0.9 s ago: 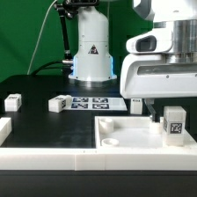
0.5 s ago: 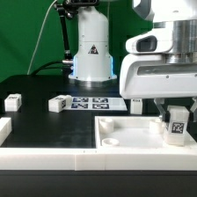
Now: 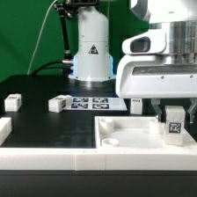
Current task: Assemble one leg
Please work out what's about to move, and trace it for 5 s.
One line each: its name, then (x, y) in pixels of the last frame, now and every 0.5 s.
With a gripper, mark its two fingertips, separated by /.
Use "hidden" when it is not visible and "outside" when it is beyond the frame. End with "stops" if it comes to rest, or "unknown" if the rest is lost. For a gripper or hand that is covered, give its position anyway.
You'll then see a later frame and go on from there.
gripper: (166, 122)/(184, 122) (166, 121)/(182, 124) (171, 120)/(178, 125) (174, 120)/(176, 125) (166, 116)/(185, 126) (160, 118)/(195, 124) (158, 120)/(195, 122) (167, 120)/(185, 121) (167, 120)/(183, 123) (170, 118)/(179, 123) (174, 118)/(175, 123)

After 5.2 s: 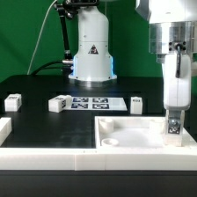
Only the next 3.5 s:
white table leg with tags: (174, 127) (174, 127) (174, 127) (174, 127) (174, 127) (170, 127) (164, 127) (162, 127)
white square tabletop: (138, 136) (138, 136) (138, 136) (138, 136) (138, 136) (136, 135) (133, 134) (131, 134)
gripper: (174, 118)/(175, 124) (168, 115)/(184, 126) (163, 117)/(193, 126) (160, 117)/outside (166, 119)/(189, 121) (165, 119)/(182, 121) (155, 118)/(170, 121) (145, 117)/(180, 123)

